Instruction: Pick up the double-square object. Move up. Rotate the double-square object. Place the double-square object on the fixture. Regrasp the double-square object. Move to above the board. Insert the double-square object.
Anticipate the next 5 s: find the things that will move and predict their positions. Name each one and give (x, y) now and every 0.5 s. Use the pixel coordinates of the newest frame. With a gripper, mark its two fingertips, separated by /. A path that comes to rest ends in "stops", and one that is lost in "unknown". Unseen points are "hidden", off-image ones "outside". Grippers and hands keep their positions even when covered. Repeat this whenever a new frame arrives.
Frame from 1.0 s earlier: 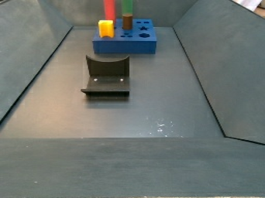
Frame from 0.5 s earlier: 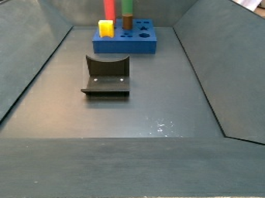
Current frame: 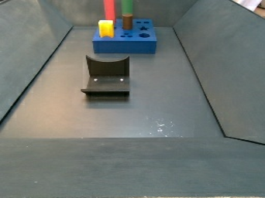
yellow double-square object: hidden hidden hidden (123, 0) (118, 2) (113, 4) (111, 7) (111, 7) (111, 9) (107, 10) (105, 11)

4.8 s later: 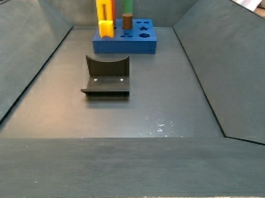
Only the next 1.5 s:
gripper: outside outside outside (99, 3)/(109, 3)

